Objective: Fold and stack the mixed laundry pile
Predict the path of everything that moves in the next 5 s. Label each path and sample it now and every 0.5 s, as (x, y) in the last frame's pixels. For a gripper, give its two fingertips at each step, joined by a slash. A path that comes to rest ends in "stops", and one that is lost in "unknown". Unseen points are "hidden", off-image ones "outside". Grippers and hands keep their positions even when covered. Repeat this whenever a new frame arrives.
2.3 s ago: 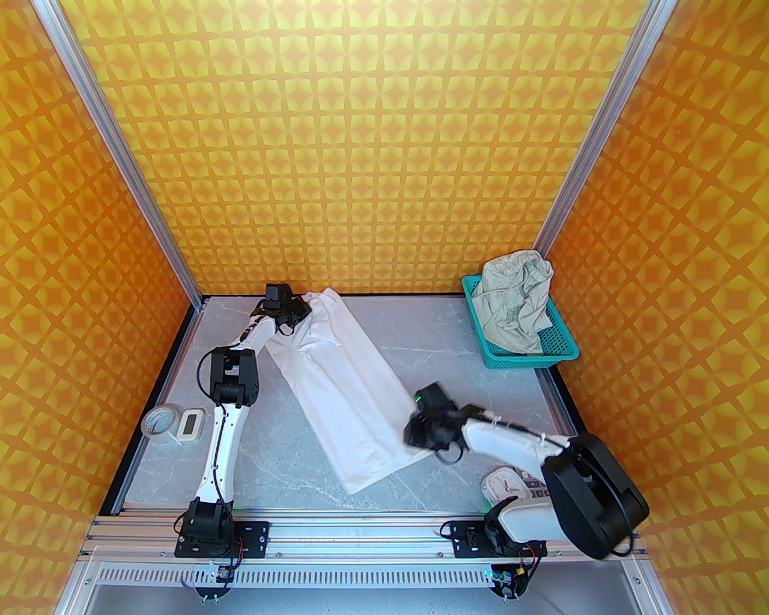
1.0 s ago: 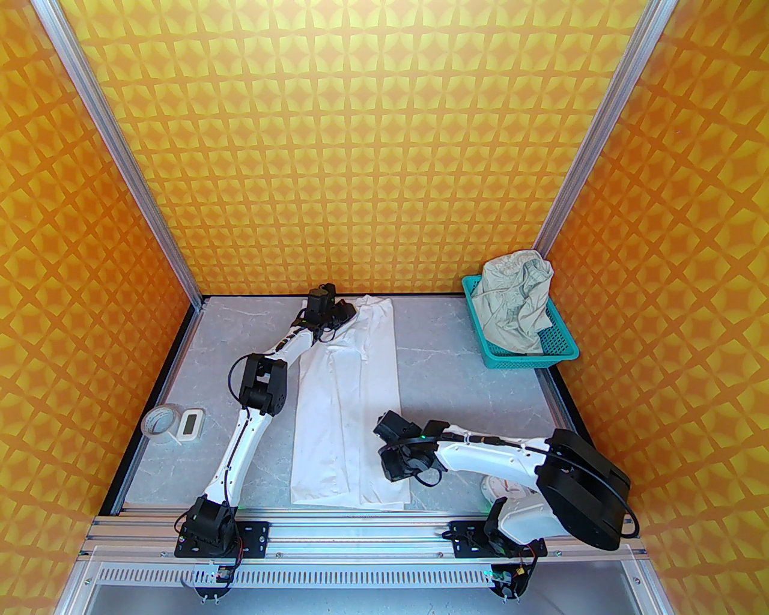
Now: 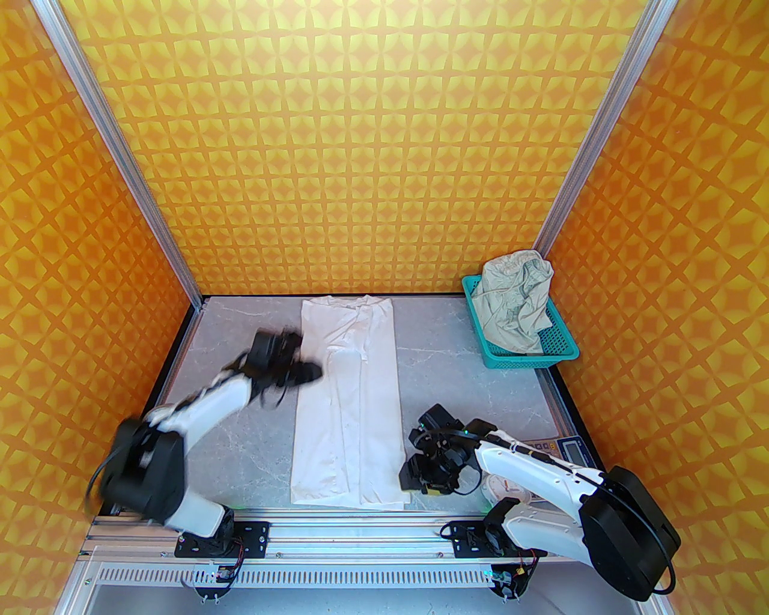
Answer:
white T-shirt: (348, 405) (348, 405) (348, 405) (348, 405) (348, 402) (348, 389) (348, 372) (347, 354) stops
left gripper: (321, 366)/(321, 377) (309, 431)/(308, 445) (305, 476)/(302, 492) (305, 490)/(303, 498) (304, 482)/(303, 486) (307, 443)/(306, 447) (309, 393)/(308, 397) (311, 344)/(311, 347) (314, 347)/(314, 351) (311, 337)/(309, 351) (316, 342)/(313, 356)
right gripper: (401, 479)/(417, 492) (396, 486)/(412, 500) (393, 491)/(408, 505) (392, 495)/(400, 504) (390, 487)/(392, 491) (388, 450)/(389, 454) (386, 400)/(387, 403) (383, 350)/(384, 353) (382, 352)/(387, 358) (382, 344)/(395, 359) (379, 346)/(392, 362)

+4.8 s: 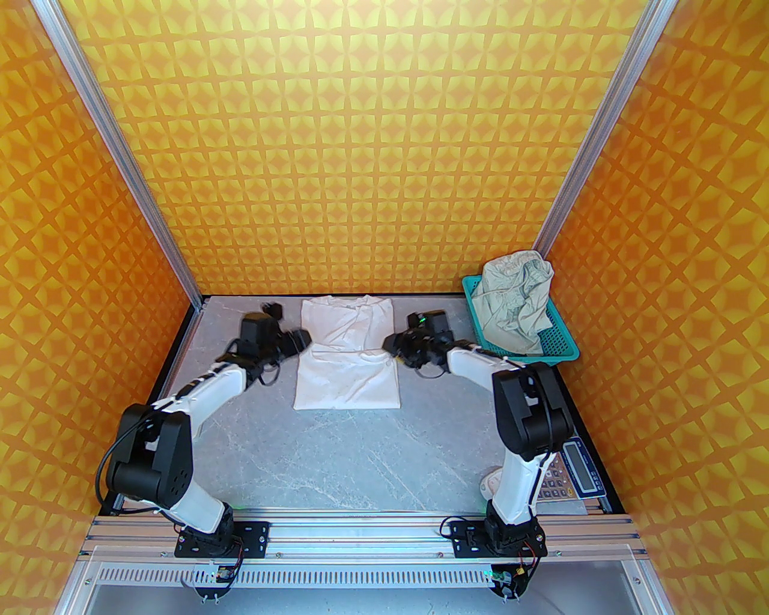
left gripper: (309, 333)/(308, 347) (327, 356)/(322, 370) (326, 348)/(324, 353) (322, 331)/(319, 345) (312, 352)/(310, 366) (302, 394)/(299, 405) (299, 399)/(297, 404) (299, 399)/(298, 402) (299, 393)/(296, 405) stops
right gripper: (383, 344)/(395, 359) (373, 350)/(388, 366) (375, 334)/(388, 347) (383, 331)/(395, 347) (394, 366)/(406, 381) (395, 408)/(409, 420) (392, 399)/(398, 405) (396, 398)/(399, 401) (400, 395)/(412, 410) stops

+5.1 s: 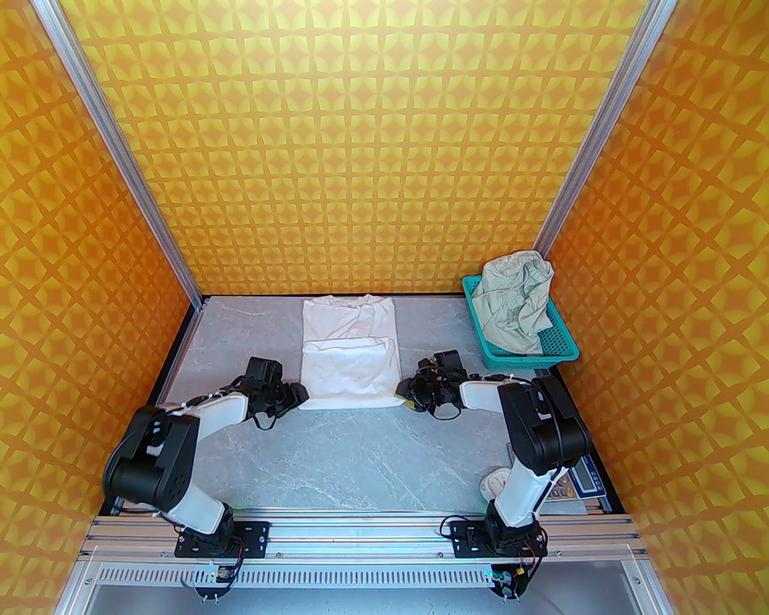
white T-shirt: (350, 353) (350, 353) (350, 353) (350, 354) (351, 355) (355, 366) (361, 372) (361, 357) (360, 352) stops
left gripper: (306, 393)/(300, 407) (305, 395)/(300, 408) (305, 400)/(302, 406) (306, 402)/(304, 406) (306, 402)/(305, 406) (305, 409)/(305, 412) (306, 394)/(306, 398) (310, 346)/(310, 350) (311, 322)/(310, 327) (312, 314)/(310, 324) (318, 304)/(316, 318)
right gripper: (396, 390)/(410, 406) (396, 390)/(410, 406) (396, 390)/(409, 405) (398, 394)/(407, 405) (400, 398)/(406, 405) (409, 410)/(412, 415) (417, 397)/(419, 402) (410, 344)/(412, 348) (402, 318)/(406, 324) (396, 309)/(404, 322) (392, 308)/(401, 323)

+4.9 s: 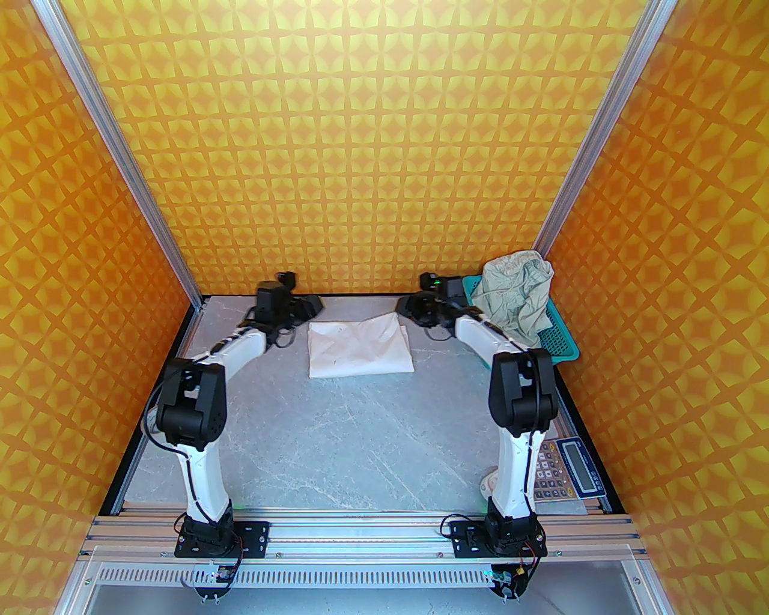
white T-shirt: (359, 347) (359, 347) (359, 347) (359, 347) (359, 347) (359, 347) (361, 345) (362, 345) (351, 342) (294, 327) (248, 321)
left gripper: (321, 300)/(318, 315) (308, 317)/(304, 332) (295, 333)/(290, 349) (287, 352)/(278, 369) (285, 358)/(273, 378) (286, 354)/(275, 376) (306, 347)/(298, 372) (321, 345)/(311, 370) (316, 340)/(312, 349) (264, 301)/(263, 305) (214, 304)/(213, 309)
right gripper: (396, 304)/(405, 318) (373, 326)/(383, 340) (349, 348)/(361, 361) (326, 365)/(333, 379) (315, 371)/(319, 384) (315, 375)/(317, 380) (323, 362)/(326, 365) (324, 360)/(327, 365) (334, 359)/(338, 369) (370, 352)/(379, 368) (405, 342)/(412, 359)

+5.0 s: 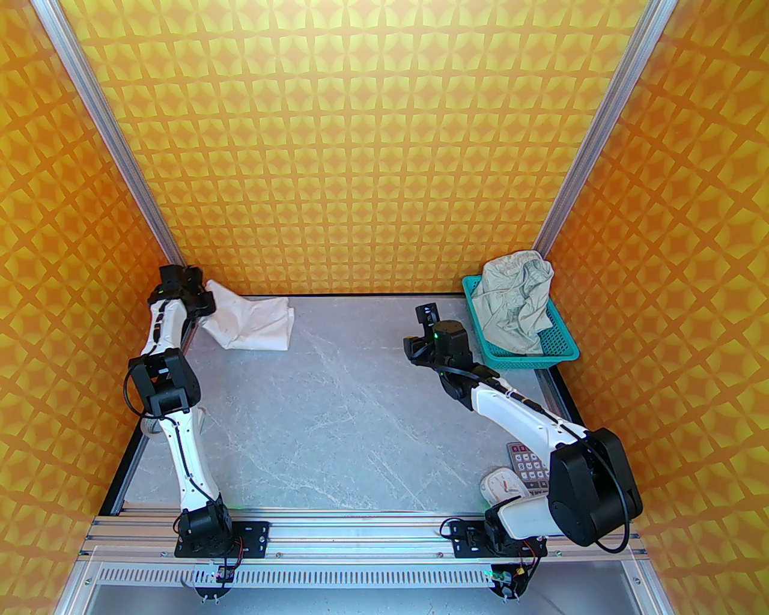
beige drawstring shorts: (513, 301) (513, 301) (513, 301) (513, 301) (511, 301) (498, 301) (428, 332) (358, 395) stops
left gripper: (214, 304)/(213, 309) (205, 312)/(204, 317) (238, 298)/(236, 308) (267, 289)/(266, 305) (285, 307)/(284, 323) (298, 318)/(298, 333) (297, 323)/(297, 339) (304, 353)/(303, 369) (328, 395)/(325, 410) (352, 437)/(347, 452) (346, 434)/(343, 442)
right gripper: (405, 342)/(412, 359) (446, 306)/(451, 323) (468, 300)/(477, 315) (487, 295)/(497, 309) (487, 301)/(493, 309) (484, 286)/(486, 291) (430, 307)/(432, 313) (372, 381)/(374, 386) (372, 392)/(375, 398) (373, 404)/(376, 410) (384, 387)/(386, 392)

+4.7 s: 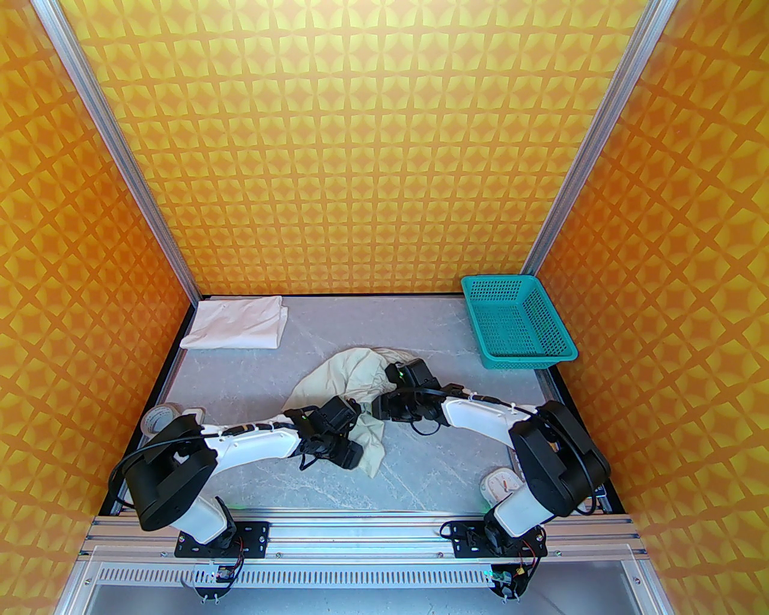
beige drawstring shorts: (354, 401) (357, 392) (362, 358) (354, 374) (371, 409) (371, 405) (371, 392) (374, 374) stops
left gripper: (362, 454)/(356, 468) (335, 420)/(334, 425) (261, 341)/(261, 346) (262, 267)/(262, 271) (303, 319)/(301, 332) (318, 337)/(316, 347) (331, 339)/(330, 345) (338, 319)/(337, 332) (338, 348)/(336, 363) (333, 364)/(331, 380) (332, 367)/(330, 383)
right gripper: (374, 408)/(376, 414) (390, 372)/(392, 377) (437, 327)/(439, 332) (446, 305)/(447, 310) (420, 332)/(424, 343) (413, 351)/(416, 360) (410, 363)/(414, 370) (424, 359)/(432, 373) (437, 392)/(445, 405) (445, 398)/(453, 411) (443, 405)/(451, 414)

